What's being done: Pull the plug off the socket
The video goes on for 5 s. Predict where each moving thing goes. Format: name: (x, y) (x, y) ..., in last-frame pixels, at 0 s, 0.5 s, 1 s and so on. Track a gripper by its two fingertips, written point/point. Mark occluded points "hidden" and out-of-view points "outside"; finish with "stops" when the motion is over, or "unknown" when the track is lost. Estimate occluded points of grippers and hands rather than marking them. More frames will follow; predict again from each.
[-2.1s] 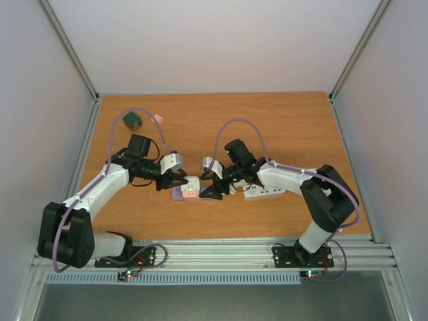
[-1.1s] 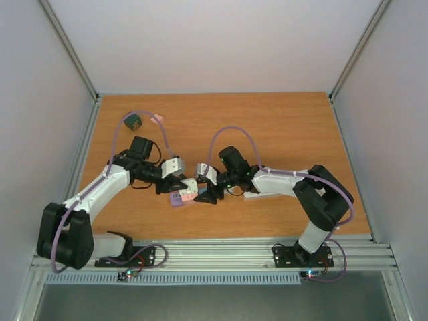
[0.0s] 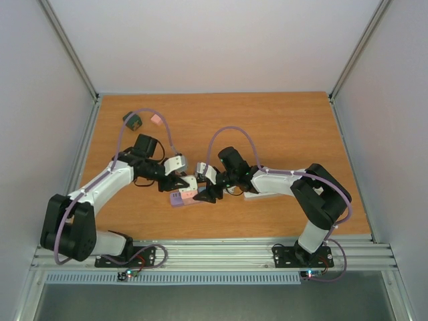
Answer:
white plug adapter: (188, 183) (187, 185) (187, 185) (187, 185) (186, 183) (183, 178) (181, 173) (180, 175) (180, 184) stops
robot's left gripper: (188, 178)/(189, 185) (188, 182)/(188, 186) (186, 182)/(187, 188) (187, 184)/(187, 188) (186, 184)/(187, 188) (184, 177)/(185, 181) (180, 169)/(180, 174) (179, 174)/(179, 179) (179, 183)/(179, 187) (178, 183)/(178, 188) (176, 180)/(176, 186)
robot's right gripper: (195, 198)/(192, 180) (195, 200)/(193, 181) (193, 199)/(188, 178) (190, 199)/(185, 182) (190, 200)/(185, 184) (190, 199)/(185, 183) (188, 198)/(183, 178) (190, 190)/(185, 171) (189, 192)/(185, 177) (185, 187)/(184, 183) (188, 185)/(187, 181)

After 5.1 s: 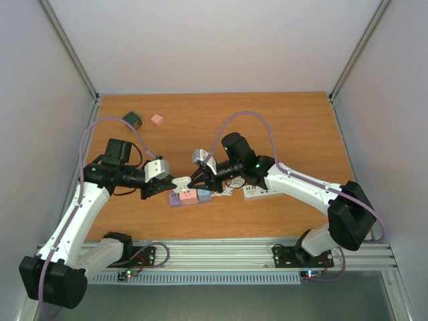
white plug adapter: (181, 185) (182, 182) (184, 178) (186, 175) (186, 174) (185, 171) (185, 170) (185, 169) (185, 170) (184, 172) (178, 162)
robot's left gripper: (176, 181)/(176, 186) (176, 181)/(176, 185) (178, 176)/(178, 180) (179, 173)/(179, 177) (179, 172)/(179, 176) (179, 170)/(179, 174) (179, 169)/(179, 173) (178, 168)/(179, 172) (179, 169)/(179, 173) (178, 173)/(179, 177) (175, 164)/(177, 168)
robot's right gripper: (188, 185)/(187, 181) (195, 182)/(192, 161) (195, 176)/(196, 153) (192, 187)/(190, 163) (191, 187)/(190, 163) (190, 183)/(190, 161) (190, 182)/(191, 160) (190, 181)/(191, 159) (189, 180)/(190, 158) (186, 179)/(188, 158) (180, 166)/(183, 142)

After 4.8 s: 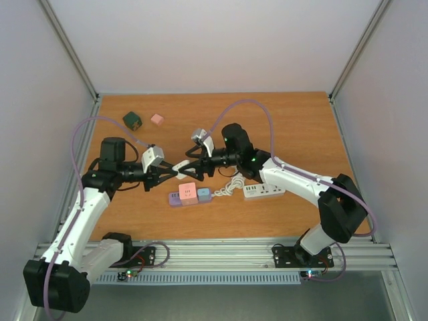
white plug adapter: (182, 169) (170, 145) hidden hidden hidden hidden hidden (150, 139) stops
robot's left gripper: (177, 169)/(178, 172) (165, 147)/(168, 150) (152, 134)/(155, 137) (148, 134)/(150, 137) (147, 133)/(154, 140) (149, 126)/(164, 141) (162, 141)/(175, 161) (173, 176)/(178, 199) (180, 181)/(184, 204) (185, 185)/(187, 201) (185, 186)/(186, 201)
robot's right gripper: (181, 172)/(184, 150) (189, 165)/(193, 140) (198, 166)/(204, 142) (198, 167)/(204, 143) (199, 167)/(205, 143) (205, 172)/(208, 148) (211, 192)/(208, 171) (206, 200)/(202, 184) (201, 198)/(199, 190) stops

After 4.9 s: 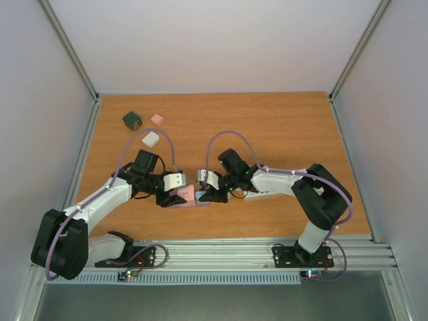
large pink cube adapter: (185, 195) (185, 195) (184, 196) (184, 197) (183, 197) (182, 198) (180, 197) (179, 197) (175, 192) (170, 182) (162, 170)
light blue plug: (201, 197) (201, 197) (200, 197) (199, 197) (199, 197) (198, 198) (196, 197) (194, 196) (193, 195) (192, 192) (191, 190)
purple power strip: (188, 199) (187, 200) (187, 200) (187, 201) (186, 201) (184, 202) (183, 201) (181, 201) (180, 199) (180, 195) (180, 192)
robot's left gripper: (185, 186)/(186, 201) (184, 185)/(185, 200) (185, 182)/(186, 205) (187, 188)/(188, 205) (187, 189)/(188, 204) (185, 190)/(186, 205) (184, 189)/(186, 203) (181, 188)/(182, 204) (180, 184)/(182, 199) (180, 182)/(181, 198) (163, 163)/(168, 177)
robot's right gripper: (200, 199)/(198, 192) (199, 199)/(197, 192) (198, 199)/(196, 192) (199, 201)/(196, 192) (199, 202)/(197, 195) (197, 202)/(195, 196) (196, 202)/(194, 196) (193, 200)/(191, 194) (193, 199)/(191, 192) (192, 196)/(191, 189) (192, 200)/(190, 185)

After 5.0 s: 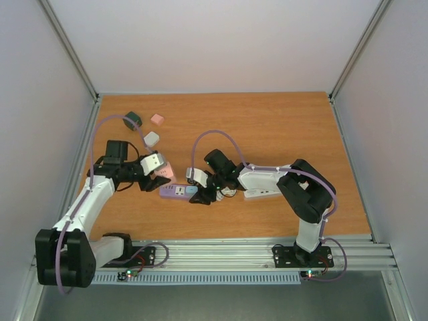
large pink cube adapter: (165, 173) (140, 148) (119, 137) (109, 133) hidden hidden hidden (122, 140) stops
robot's left gripper: (165, 165)/(170, 179) (132, 139)/(142, 146) (113, 132)/(125, 136) (101, 126)/(114, 134) (110, 127)/(121, 136) (113, 127)/(126, 140) (117, 128)/(130, 142) (121, 123)/(137, 139) (144, 137)/(156, 156) (170, 172)/(173, 186) (173, 179)/(175, 190)
robot's right gripper: (192, 200)/(190, 185) (192, 201)/(191, 179) (191, 198)/(190, 175) (191, 197)/(190, 173) (191, 196)/(191, 173) (191, 196)/(191, 173) (191, 196)/(191, 173) (194, 193)/(194, 170) (202, 190)/(202, 167) (199, 196)/(198, 177) (194, 197)/(193, 183)

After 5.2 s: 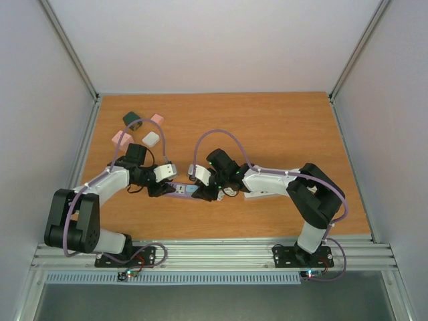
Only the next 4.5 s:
light blue plug: (191, 190) (191, 191) (190, 190) (189, 183) (192, 166) (189, 153) (187, 150) (185, 152) (171, 155) (156, 159)
robot's left gripper: (173, 181)/(175, 190) (171, 184)/(173, 191) (171, 183)/(173, 189) (172, 181)/(174, 188) (171, 153)/(179, 171) (175, 148)/(184, 165) (180, 148)/(189, 162) (185, 149)/(191, 158) (181, 148)/(188, 157) (153, 155)/(160, 162)
robot's right gripper: (193, 196)/(192, 183) (190, 194)/(190, 187) (190, 193)/(189, 186) (189, 188)/(189, 180) (194, 170)/(196, 164) (188, 154)/(192, 149) (185, 151)/(189, 148) (185, 153)/(188, 150) (183, 156)/(192, 148) (190, 166)/(198, 150)

